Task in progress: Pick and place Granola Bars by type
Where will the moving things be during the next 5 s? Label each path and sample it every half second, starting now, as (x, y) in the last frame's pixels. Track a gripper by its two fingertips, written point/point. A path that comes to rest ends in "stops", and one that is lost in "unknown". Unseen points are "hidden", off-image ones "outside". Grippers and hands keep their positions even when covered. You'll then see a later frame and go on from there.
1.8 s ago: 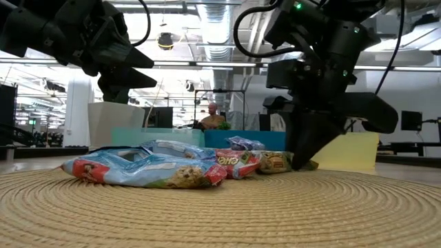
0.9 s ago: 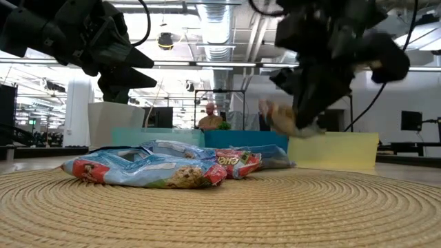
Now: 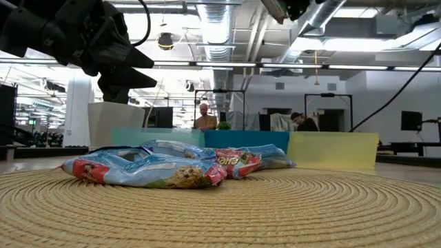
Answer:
brown granola bar: (271, 2) (254, 14) (273, 60) (288, 71) (305, 96) (315, 123) hidden hidden hidden hidden hidden
robot's left gripper: (157, 83)/(154, 66) (157, 83)/(154, 67) (157, 83)/(154, 67) (155, 87)/(153, 71) (154, 91)/(150, 78) (148, 101)/(143, 91) (147, 101)/(139, 92) (147, 101)/(138, 93) (147, 101)/(138, 92) (146, 101)/(139, 90) (146, 103)/(141, 89)
robot's right gripper: outside (260, 26)/(260, 27) (279, 66)/(279, 66) (294, 76)/(295, 76) (311, 102)/(312, 102) (326, 128)/(326, 128) (327, 150)/(328, 150) (317, 145)/(328, 147) (278, 93)/(287, 97) (260, 62)/(263, 65) (271, 42)/(266, 46)

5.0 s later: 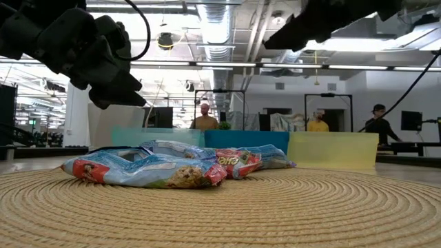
blue and purple granola bar: (260, 157) (260, 157) (260, 157) (260, 157) (262, 157) (263, 156) (263, 150) (253, 96) (241, 26) (236, 18) (244, 40)
robot's left gripper: (146, 103)/(141, 89) (151, 94)/(150, 79) (151, 96)/(149, 81) (148, 99)/(145, 84) stops
robot's right gripper: (271, 42)/(266, 46) (286, 55)/(278, 58) (292, 89)/(281, 89) (288, 137)/(273, 133) (282, 163)/(266, 157) (273, 163)/(270, 162) (273, 161)/(272, 161) (258, 105)/(258, 105) (241, 20)/(241, 20) (232, 16)/(232, 16) (225, 48)/(225, 48)

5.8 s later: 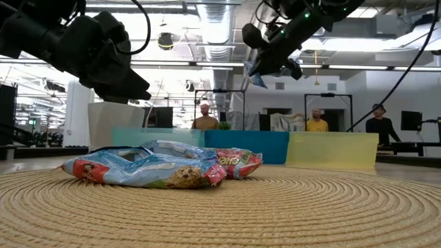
blue and purple granola bar: (256, 74) (250, 98) (236, 131) (234, 132) hidden hidden hidden hidden hidden hidden hidden
robot's left gripper: (151, 97)/(149, 88) (150, 98)/(148, 90) (147, 104)/(145, 97) (147, 104)/(145, 97) (148, 103)/(145, 96) (147, 103)/(144, 95) (146, 104)/(141, 93) (148, 99)/(145, 86) stops
robot's right gripper: (250, 76)/(251, 77) (243, 99)/(243, 99) (229, 127)/(229, 127) (229, 126)/(233, 129) (226, 125)/(232, 128) (214, 68)/(217, 72) (229, 48)/(227, 50) (240, 48)/(235, 50) (240, 51)/(235, 51) (258, 68)/(242, 64) (263, 120)/(242, 110)

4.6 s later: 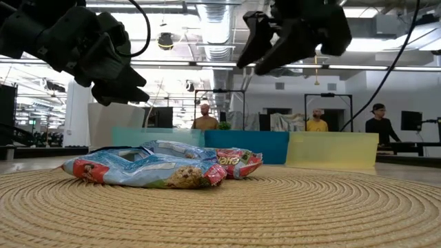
blue and orange granola bar: hidden hidden hidden hidden hidden hidden (223, 56) (248, 11) (251, 7) (251, 33) (270, 59)
robot's right gripper: (258, 72)/(241, 66) (264, 133)/(243, 123) (242, 156)/(224, 144) (243, 156)/(235, 152) (240, 155)/(240, 155) (237, 146)/(237, 146) (233, 66)/(233, 66) outside outside (252, 40)/(252, 40) (274, 64)/(274, 64)

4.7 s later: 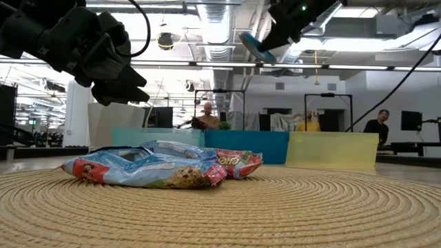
blue and orange granola bar: (257, 48) (279, 67) (283, 70) (300, 84) (317, 93) (319, 96) (323, 132) hidden hidden hidden hidden
robot's right gripper: (259, 51)/(259, 51) (282, 69)/(282, 69) (286, 73)/(286, 73) (303, 86)/(303, 86) (320, 94)/(320, 94) (322, 96)/(322, 96) (318, 133)/(318, 133) (317, 145)/(317, 145) stops

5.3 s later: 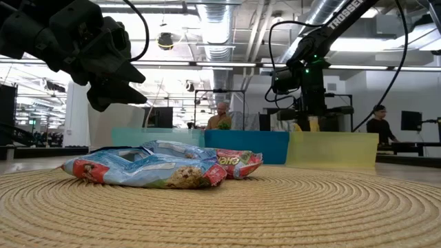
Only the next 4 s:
robot's left gripper: (147, 100)/(144, 82) (147, 100)/(144, 82) (147, 100)/(144, 82) (147, 100)/(144, 82) (147, 99)/(146, 79) (146, 102)/(143, 84) (142, 108)/(138, 93) (107, 120)/(84, 103) (101, 124)/(72, 116)
robot's right gripper: (312, 146)/(323, 145) (303, 145)/(316, 144) (289, 120)/(296, 119) (280, 79)/(279, 81) (280, 67)/(275, 73) (251, 59)/(246, 69) (203, 66)/(204, 73) (219, 69)/(218, 74) (220, 71)/(219, 76)

